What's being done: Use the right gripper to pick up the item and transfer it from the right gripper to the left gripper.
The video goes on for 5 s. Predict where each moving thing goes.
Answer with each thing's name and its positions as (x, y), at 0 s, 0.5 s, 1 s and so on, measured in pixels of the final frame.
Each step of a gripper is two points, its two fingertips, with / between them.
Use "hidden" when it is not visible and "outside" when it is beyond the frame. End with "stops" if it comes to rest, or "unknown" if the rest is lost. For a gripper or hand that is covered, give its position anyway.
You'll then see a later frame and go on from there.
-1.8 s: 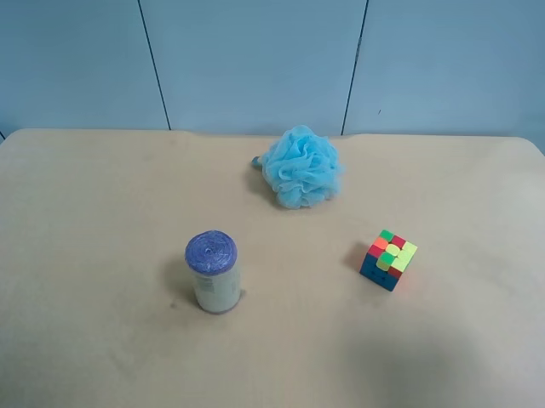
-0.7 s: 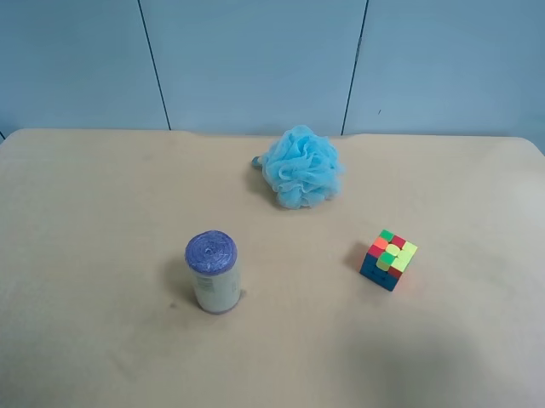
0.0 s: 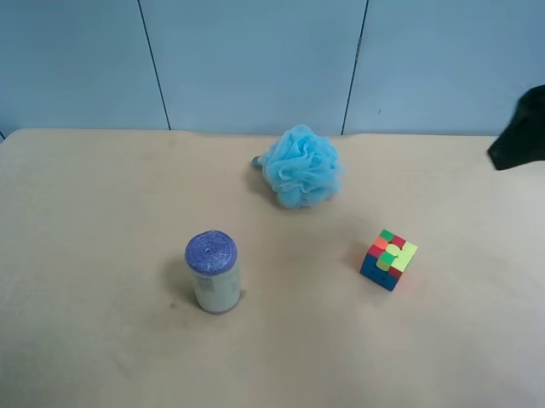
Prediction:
multicolored Rubik's cube: (388, 260) (388, 260) (388, 260) (388, 260) (392, 261) (392, 238) (375, 206) (347, 197) (311, 208) (274, 195) (233, 178)
right gripper: (494, 166)/(503, 148) (396, 252)/(413, 223) (384, 278)/(409, 236) (379, 285)/(405, 240) (384, 279)/(404, 243) (383, 251)/(402, 222) (367, 220)/(387, 188) (340, 216)/(361, 177) (308, 232)/(329, 185) (272, 224)/(296, 170) (234, 213)/(258, 151)

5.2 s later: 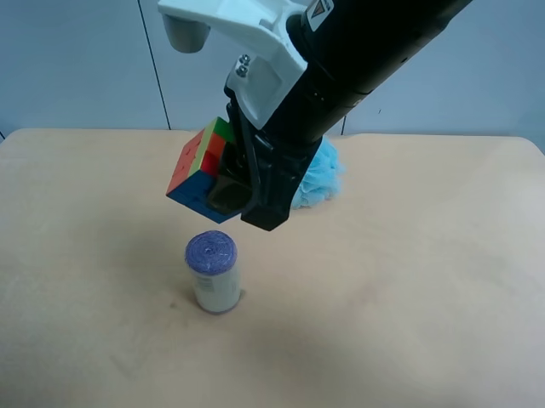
multicolored Rubik's cube: (215, 170) (162, 155) (140, 159) (126, 167) (121, 168) (118, 168) (123, 167) (132, 174) (139, 176) stops
left gripper: outside (59, 150)/(11, 197) (79, 140)/(33, 189) (105, 127)/(59, 179) (126, 130)/(79, 172) (147, 136)/(98, 167) (148, 159)/(111, 173) (149, 165)/(116, 182) stops
right gripper: (218, 207)/(241, 143) (167, 197)/(191, 130) (145, 201)/(170, 134) (131, 210)/(157, 142) (125, 211)/(152, 143) (122, 211)/(150, 142) (124, 211)/(152, 143) (132, 217)/(159, 149) (106, 229)/(152, 112) (245, 250)/(272, 130) (393, 272)/(410, 145)

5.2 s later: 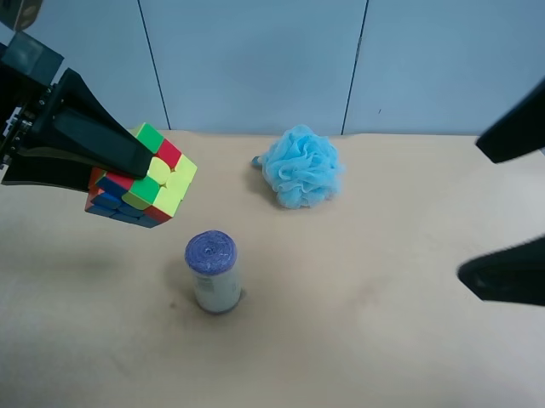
multicolored Rubik's cube: (141, 176) (141, 173) (142, 172) (141, 173) (141, 174) (126, 172) (92, 154) (40, 159) (37, 182) (42, 205) (44, 215)
left gripper: (147, 167)/(118, 184) (149, 163)/(119, 180) (149, 161)/(120, 179) (149, 163)/(119, 180) (148, 165)/(118, 182) (136, 166)/(106, 178) (106, 151)/(70, 155) (58, 159)/(14, 155) (58, 181)/(6, 176) (66, 201)/(4, 197) outside
right gripper: (467, 284)/(484, 151) outside (531, 304)/(543, 204) (531, 305)/(543, 205) (542, 365)/(543, 263) outside outside outside outside outside outside

